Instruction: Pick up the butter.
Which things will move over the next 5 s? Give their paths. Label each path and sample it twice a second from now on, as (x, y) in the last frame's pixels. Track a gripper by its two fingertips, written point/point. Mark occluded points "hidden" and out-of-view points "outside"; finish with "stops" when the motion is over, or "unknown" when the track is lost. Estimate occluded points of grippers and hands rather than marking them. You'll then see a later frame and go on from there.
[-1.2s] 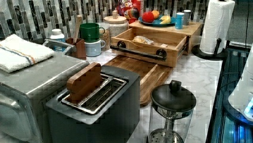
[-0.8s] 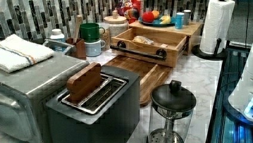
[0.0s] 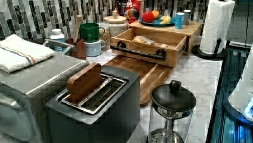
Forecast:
small white butter stick: (162, 49) (162, 49) (162, 49) (162, 49) (162, 49) (162, 49) (162, 49) (163, 49) (163, 49) (163, 49) (159, 41)
black robot gripper: (121, 17)/(125, 13) (134, 20)/(138, 16) (148, 24)/(156, 21) (148, 26)/(164, 27) (148, 32)/(166, 34) (150, 37)/(167, 40) (152, 43)/(168, 46) (155, 46)/(169, 49) (158, 47)/(169, 49) (161, 48)/(168, 49) (158, 39)/(164, 41)

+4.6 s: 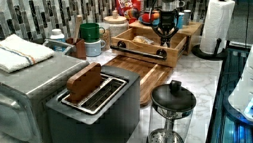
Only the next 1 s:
small white butter stick: (163, 49) (158, 39) (153, 30)
black robot gripper: (162, 48)/(168, 49) (157, 37)/(163, 39) (152, 26)/(159, 29)

